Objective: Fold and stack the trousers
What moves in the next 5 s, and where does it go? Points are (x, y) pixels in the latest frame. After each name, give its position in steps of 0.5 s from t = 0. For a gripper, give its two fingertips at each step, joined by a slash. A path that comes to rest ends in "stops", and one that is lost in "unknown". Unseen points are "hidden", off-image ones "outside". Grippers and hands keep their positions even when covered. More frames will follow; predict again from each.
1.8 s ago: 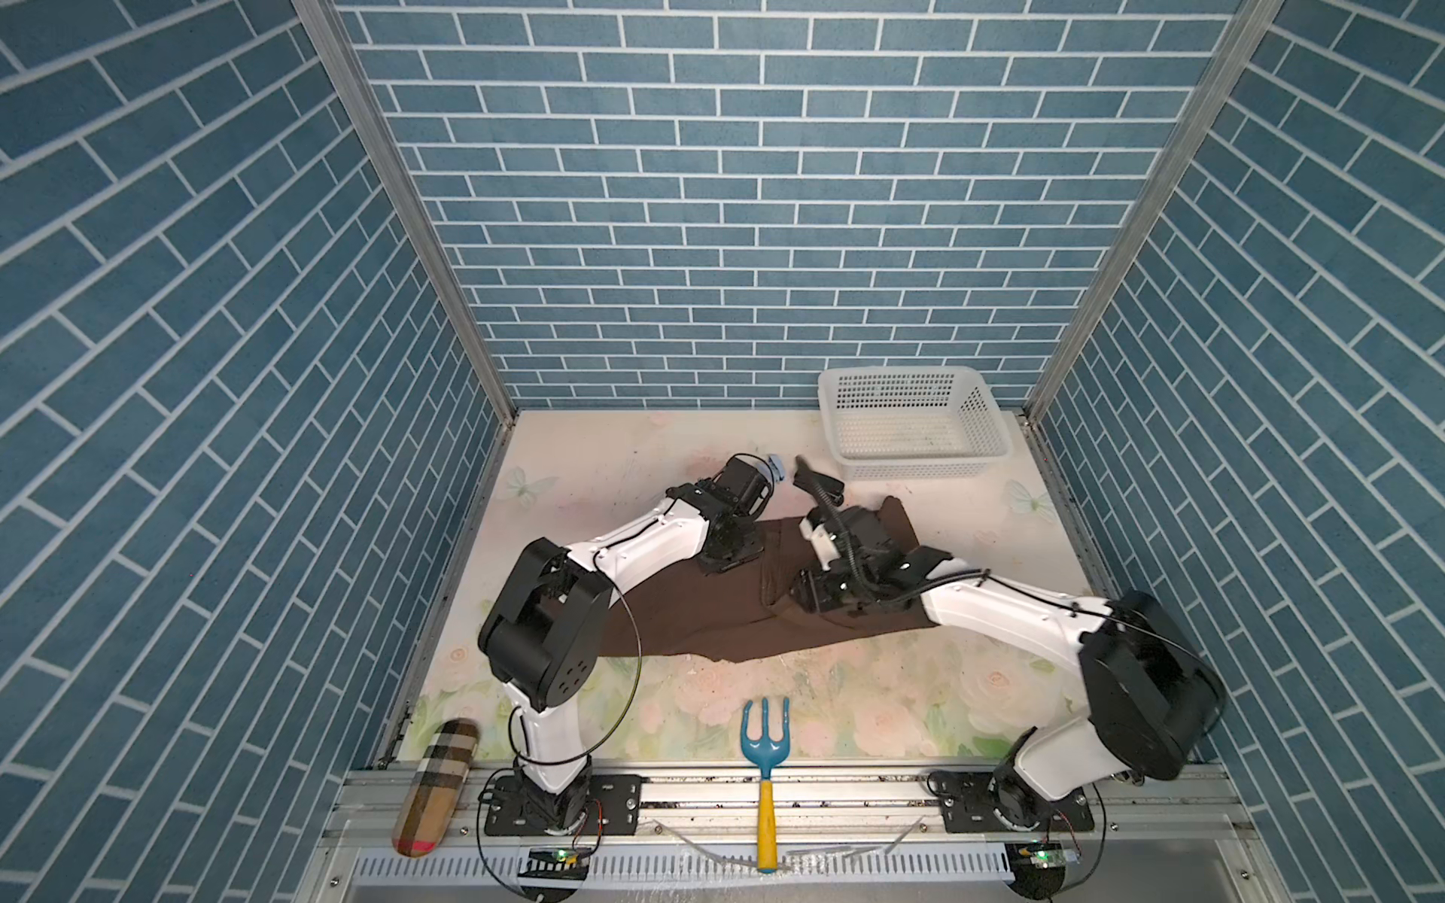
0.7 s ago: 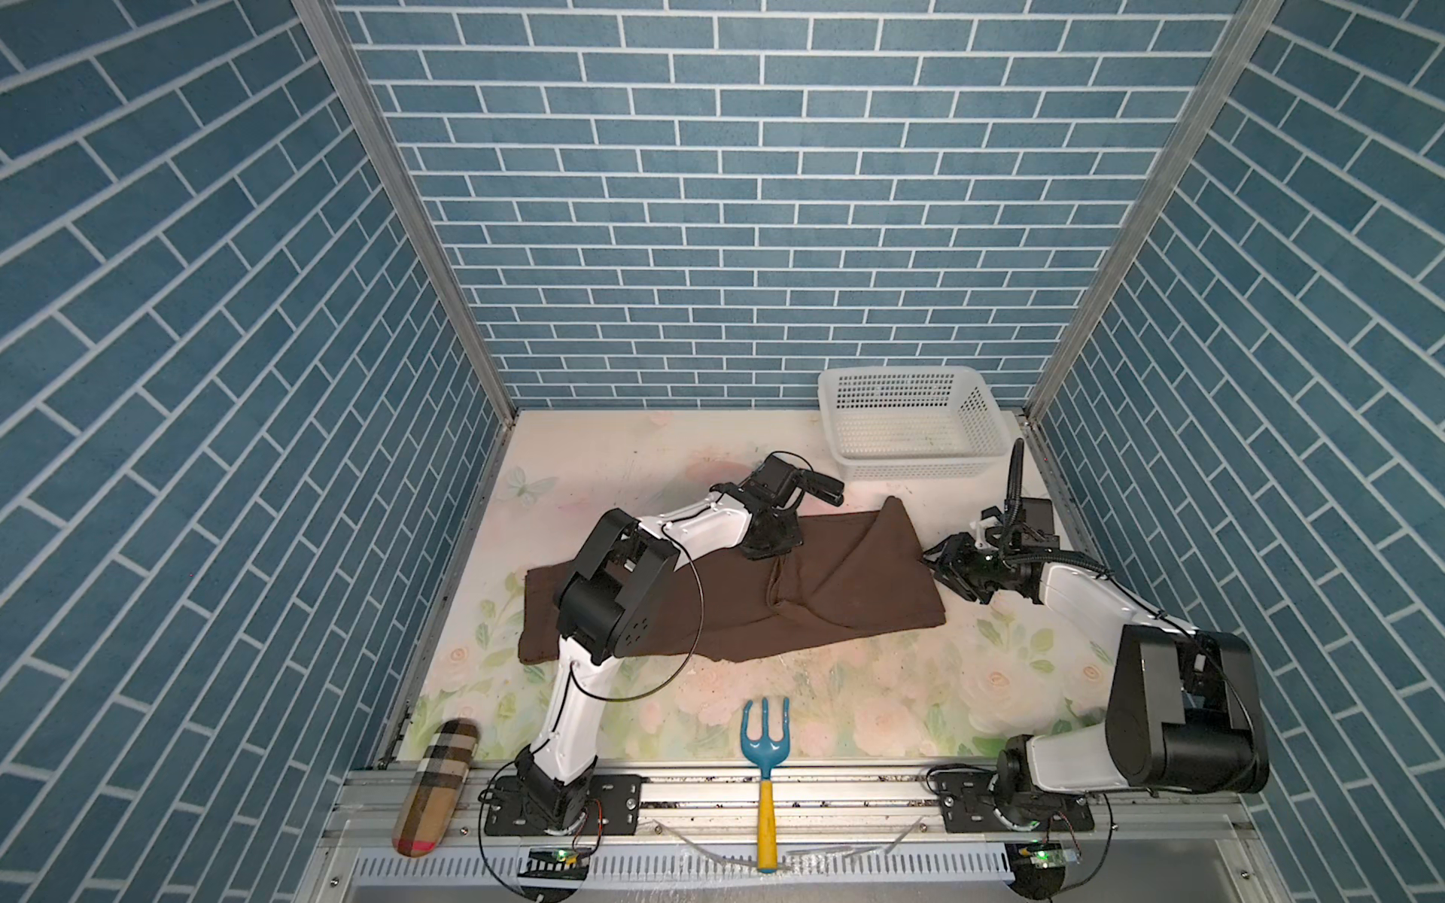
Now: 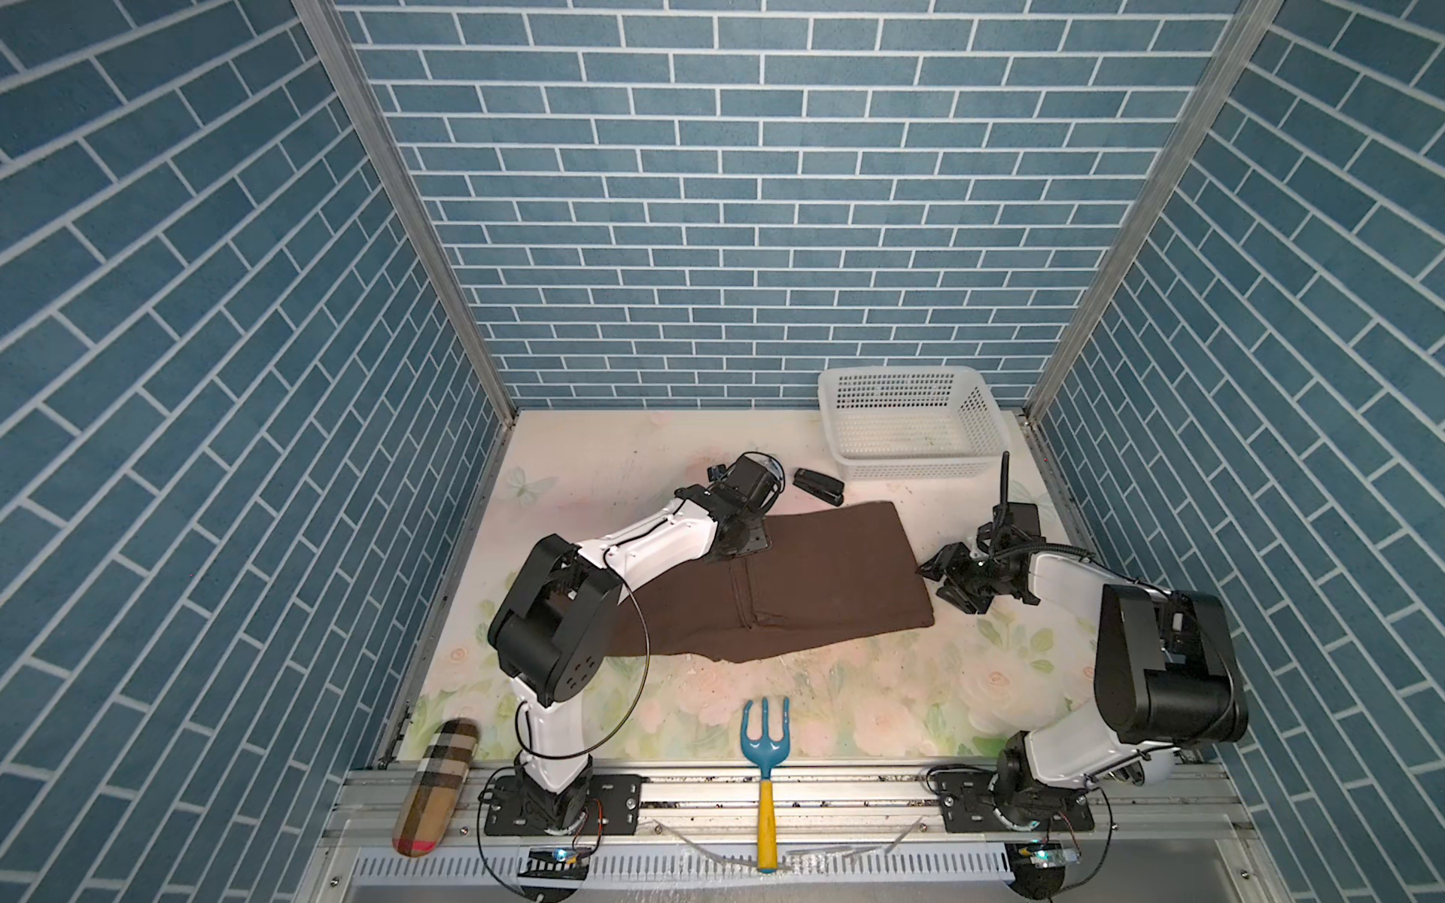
brown trousers: (747, 587) (747, 587) (814, 582) (852, 578) (827, 578) (810, 583) (798, 587) (792, 585) (790, 582) (790, 582) (740, 572)
robot's left gripper: (722, 547)/(758, 537) (701, 551)/(734, 541) (599, 550)/(628, 533) (627, 596)/(641, 586) (655, 597)/(665, 590) (682, 587)/(690, 581) (686, 584)/(694, 577) (683, 584)/(693, 578) (655, 569)/(677, 551) (723, 575)/(737, 567) (659, 604)/(666, 598)
robot's right gripper: (918, 571)/(936, 592) (909, 571)/(910, 571) (1022, 556)/(1023, 556) (951, 490)/(952, 490) (821, 506)/(822, 506) (772, 518)/(773, 518) (728, 538)/(729, 538) (698, 536)/(714, 534) (779, 512)/(779, 512) (798, 618)/(798, 618) (748, 610)/(748, 610)

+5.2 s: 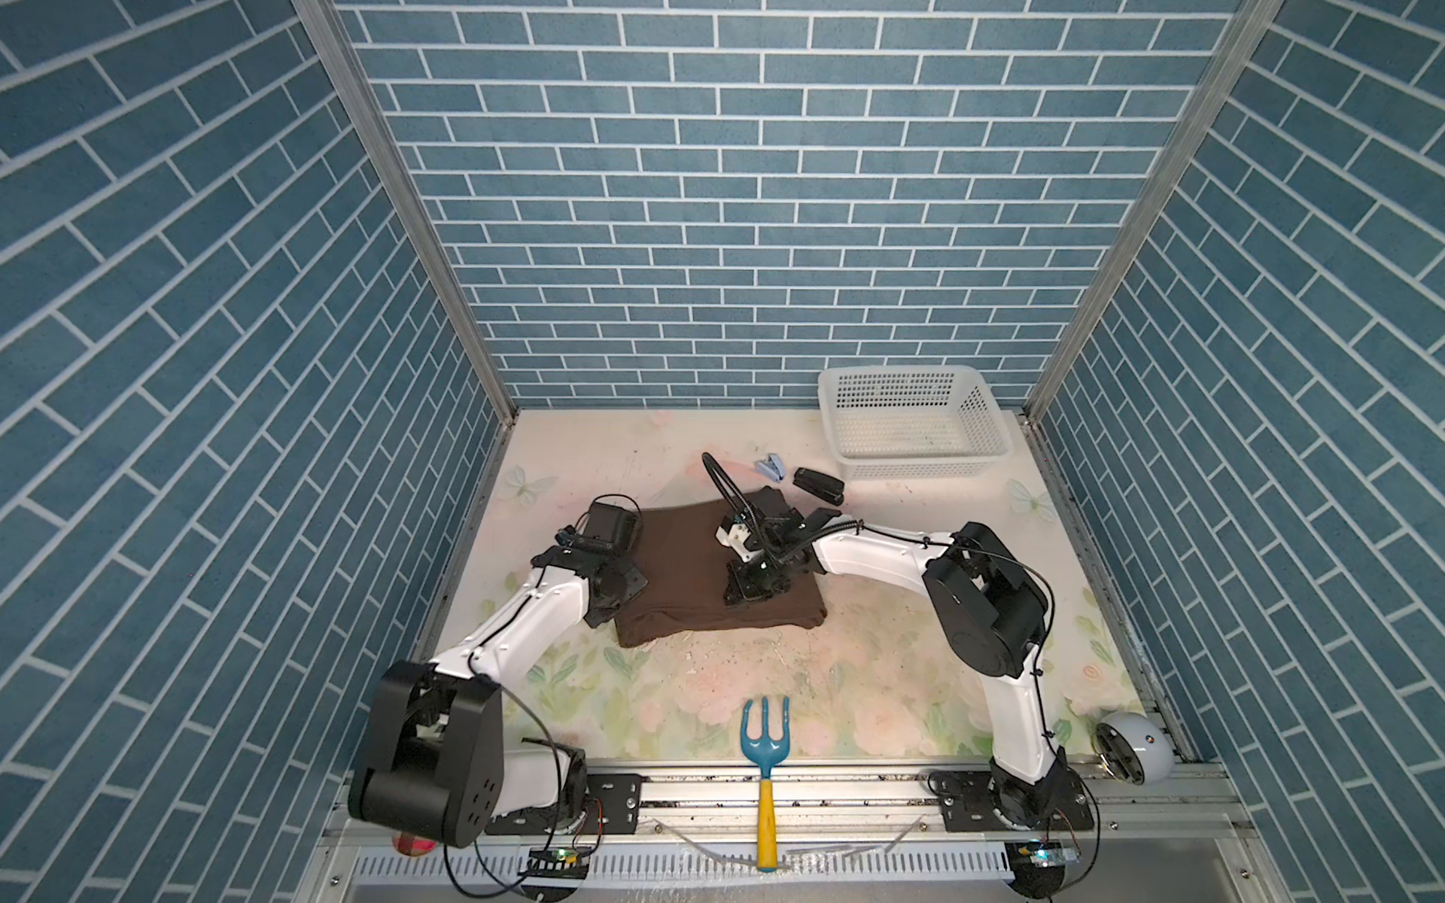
brown trousers: (716, 567) (716, 567) (706, 564) (687, 559) (670, 555) (671, 555) (640, 521) (618, 508) (616, 508) (614, 506) (599, 495)
robot's left gripper: (616, 600)/(626, 591) (661, 567)/(687, 558) (725, 591)/(749, 587) (691, 604)/(708, 600) (678, 576)/(704, 567) (690, 605)/(708, 596) (652, 564)/(664, 555) (641, 528)/(654, 518) (683, 543)/(699, 536) (665, 545)/(677, 540) (646, 519)/(658, 514)
robot's right gripper: (726, 600)/(726, 600) (853, 503)/(853, 503) (842, 583)/(856, 584) (767, 600)/(777, 599) (801, 525)/(812, 522) (878, 535)/(892, 534) (890, 542)/(902, 541) (902, 545)/(914, 545) (892, 556)/(899, 556) (882, 548)/(888, 548) (876, 542)/(881, 542)

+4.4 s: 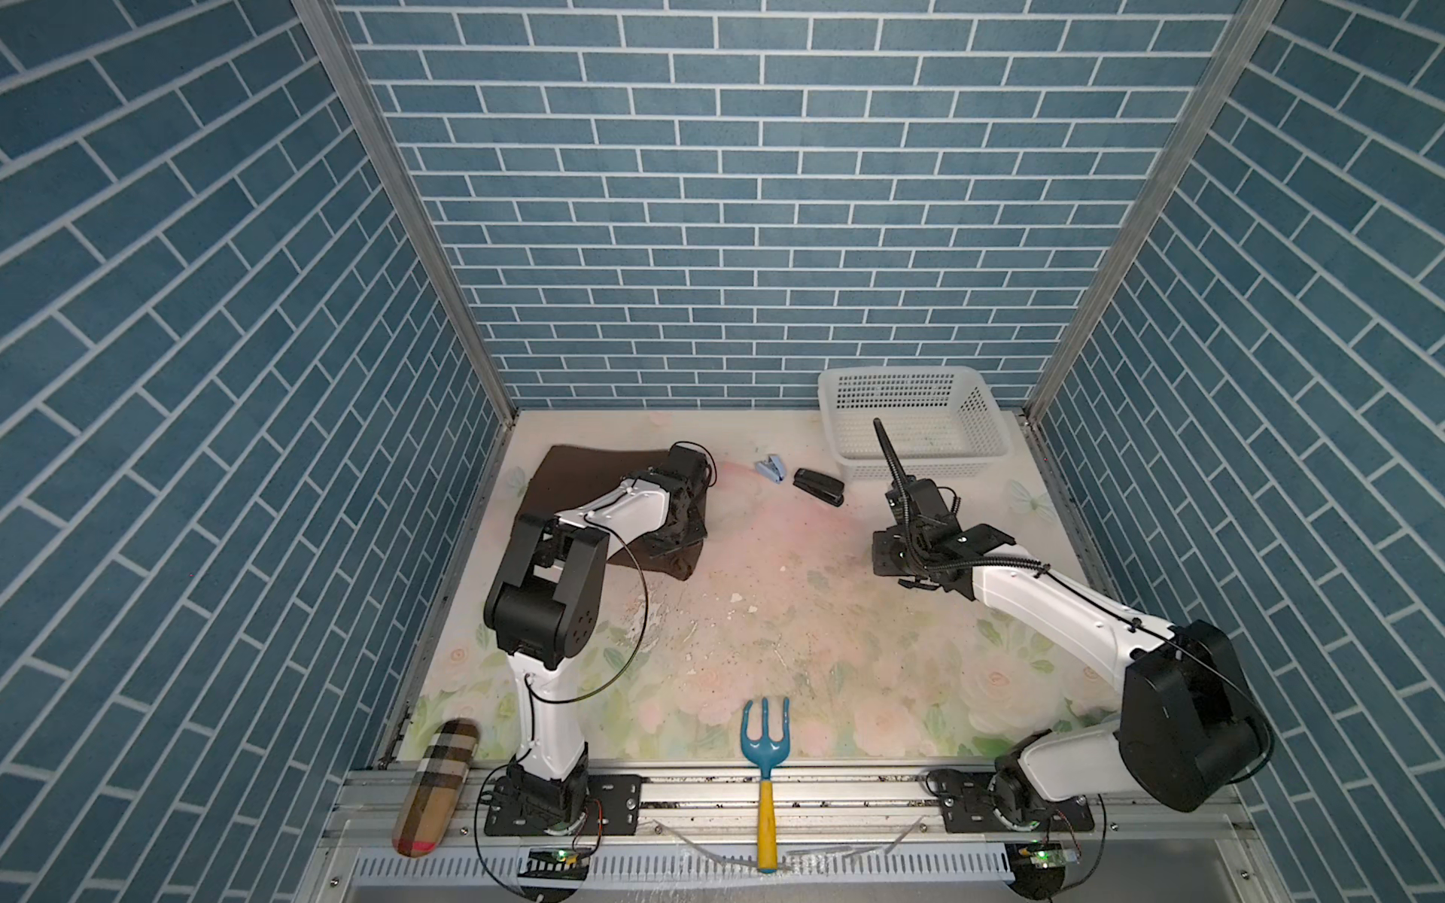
brown trousers: (616, 508) (601, 497) (586, 485) (571, 474) stops
robot's left gripper: (671, 547)/(683, 542) (645, 523)/(657, 517) (644, 500)/(654, 496) (641, 492)/(651, 487) (670, 463)/(685, 458) (585, 442)/(646, 425) (547, 512)/(611, 500) (535, 563)/(594, 554) (543, 542)/(599, 537) stops
robot's right gripper: (883, 550)/(889, 550) (874, 544)/(880, 544) (888, 549)/(891, 549) (892, 545)/(893, 545) (907, 524)/(914, 524) (959, 464)/(1031, 467) (996, 505)/(1063, 514) (1002, 547)/(1062, 566) (1001, 536)/(1058, 558) (976, 533)/(1031, 547) (960, 536)/(1012, 544)

